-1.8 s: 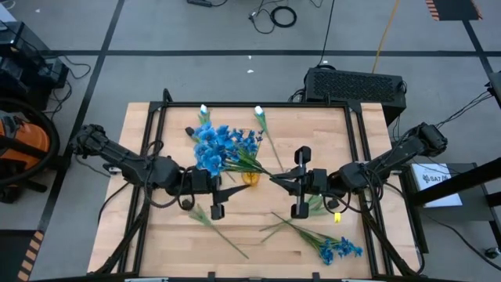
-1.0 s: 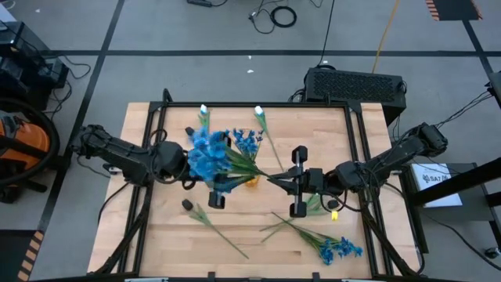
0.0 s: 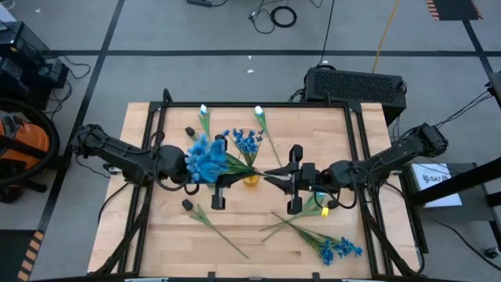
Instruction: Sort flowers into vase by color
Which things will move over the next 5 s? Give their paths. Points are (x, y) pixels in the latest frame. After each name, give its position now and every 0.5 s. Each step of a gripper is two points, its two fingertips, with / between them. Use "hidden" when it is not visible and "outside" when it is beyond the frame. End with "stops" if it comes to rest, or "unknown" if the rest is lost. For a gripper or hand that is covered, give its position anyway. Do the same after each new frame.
blue flower bunch: (216, 162) (216, 160) (214, 158) (215, 157) (223, 159) (226, 163) stops
robot's left gripper: (254, 171)/(254, 173) (242, 168)/(242, 170) (239, 168)/(239, 170) (237, 168)/(238, 169) (242, 165)/(242, 167) (242, 165)/(243, 171) (237, 168)/(240, 180) (224, 182)/(224, 195) (229, 210)/(225, 225) (269, 227)/(266, 242) (285, 217)/(282, 230)
robot's right gripper: (264, 177)/(265, 172) (271, 181)/(272, 168) (275, 180)/(276, 167) (275, 180)/(276, 166) (275, 180)/(276, 166) (275, 180)/(276, 167) (275, 181)/(276, 167) (277, 182)/(278, 168) (281, 181)/(282, 168) (291, 177)/(292, 164) (298, 175)/(300, 163)

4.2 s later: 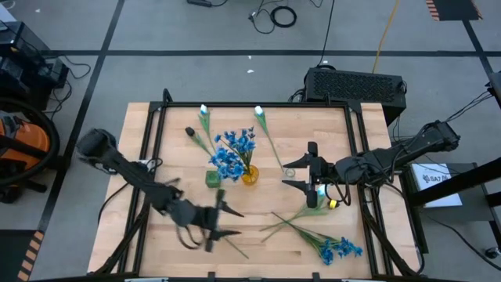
blue flower bunch: (324, 242) (324, 242) (324, 242) (324, 242) (323, 228) (321, 224) (310, 237) (296, 225) (292, 182) (302, 181) (313, 179)
robot's left gripper: (245, 218)/(242, 234) (282, 228)/(278, 242) (280, 209)/(278, 222) (278, 209)/(277, 221) (277, 215)/(276, 219) (275, 218)/(275, 219) (259, 223)/(259, 224) (230, 222)/(230, 224) (224, 192)/(224, 193) (245, 186)/(246, 187) (250, 185)/(250, 187)
robot's right gripper: (282, 180)/(283, 167) (297, 175)/(298, 162) (299, 176)/(300, 163) (299, 176)/(300, 163) (299, 176)/(300, 163) (299, 176)/(300, 163) (299, 171)/(301, 159) (299, 164)/(303, 152) (278, 175)/(279, 161) (268, 193)/(268, 174) (274, 197)/(273, 175)

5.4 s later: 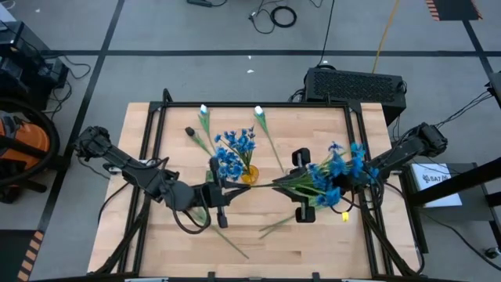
blue flower bunch: (321, 178) (320, 174) (300, 163) (279, 152) (274, 153) (273, 152) (270, 154) (261, 162) stops
robot's left gripper: (250, 185)/(250, 186) (237, 183)/(238, 194) (218, 199)/(217, 211) (213, 193)/(213, 204) (214, 187)/(214, 198) (214, 187)/(214, 198) (214, 187)/(214, 198) (214, 187)/(214, 198) (214, 188)/(214, 199) (206, 195)/(206, 205) (198, 201)/(197, 211)
robot's right gripper: (273, 188)/(273, 183) (273, 179)/(273, 178) (265, 160)/(265, 160) (257, 162)/(257, 161) (254, 163)/(255, 162) (254, 163)/(255, 160) (254, 167)/(258, 160) (258, 176)/(264, 162) (282, 180)/(286, 164) (290, 187)/(293, 171) (291, 187)/(295, 171)

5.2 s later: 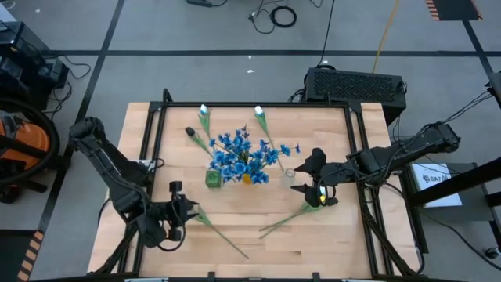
black tulip: (210, 224) (210, 224) (210, 224) (210, 224) (210, 224) (211, 224) (211, 224) (212, 217) (217, 213) stops
robot's left gripper: (199, 204)/(199, 213) (211, 232)/(208, 241) (216, 228)/(213, 236) (213, 221)/(211, 229) (211, 219)/(209, 225) (210, 223)/(210, 224) (207, 222)/(207, 223) (213, 217)/(213, 217) (218, 212)/(218, 213) stops
robot's right gripper: (291, 187)/(295, 171) (292, 187)/(295, 171) (292, 187)/(295, 171) (292, 187)/(295, 171) (292, 187)/(295, 171) (292, 187)/(295, 171) (291, 189)/(293, 173) (288, 210)/(283, 190) (259, 233)/(255, 209) (247, 225)/(246, 203) (248, 222)/(247, 209)

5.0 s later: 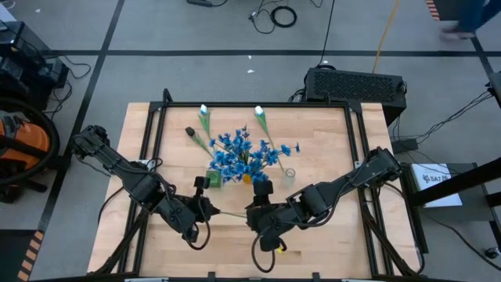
black tulip: (218, 211) (218, 211) (219, 216) (229, 215) (246, 213) (226, 209) (231, 211) (228, 200) (227, 201) (221, 196) (204, 182)
robot's left gripper: (219, 210)/(219, 211) (219, 211)/(219, 211) (224, 203)/(223, 212) (218, 191)/(219, 202) (198, 173)/(202, 183) (222, 196)/(224, 208) (247, 191)/(248, 203) (252, 194)/(252, 207) (253, 200)/(252, 209) (251, 200)/(251, 201) (225, 180)/(225, 180)
robot's right gripper: (248, 222)/(247, 209) (247, 215)/(247, 215) (251, 214)/(251, 214) (266, 217)/(266, 217) (297, 218)/(297, 218) (272, 204)/(272, 204) (269, 207)/(269, 207) (262, 197)/(262, 197) (262, 197)/(262, 197) (259, 195)/(259, 192) (260, 184)/(261, 181)

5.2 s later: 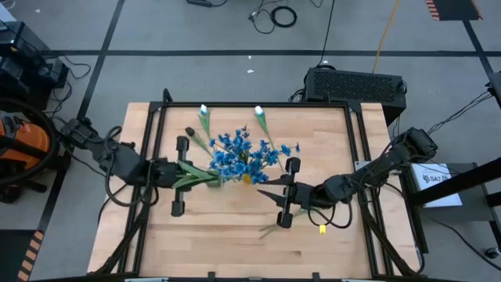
black tulip: (196, 176) (209, 179) (234, 200) (244, 199) (254, 199) (266, 200) (278, 200) (303, 172) (319, 149) (316, 148) (312, 154)
robot's left gripper: (219, 177)/(218, 178) (232, 181)/(232, 181) (255, 202)/(255, 203) (262, 201)/(262, 202) (261, 202)/(261, 202) (261, 202)/(261, 203) (248, 207)/(247, 211) (231, 208)/(231, 212) stops
robot's right gripper: (258, 189)/(259, 183) (260, 200)/(261, 184) (265, 211)/(265, 194) (259, 208)/(260, 193) (255, 204)/(255, 196) (257, 201)/(257, 200) (273, 199)/(273, 198) (297, 179)/(297, 179) (314, 151)/(314, 151) (310, 152)/(310, 151) (305, 158)/(306, 155)

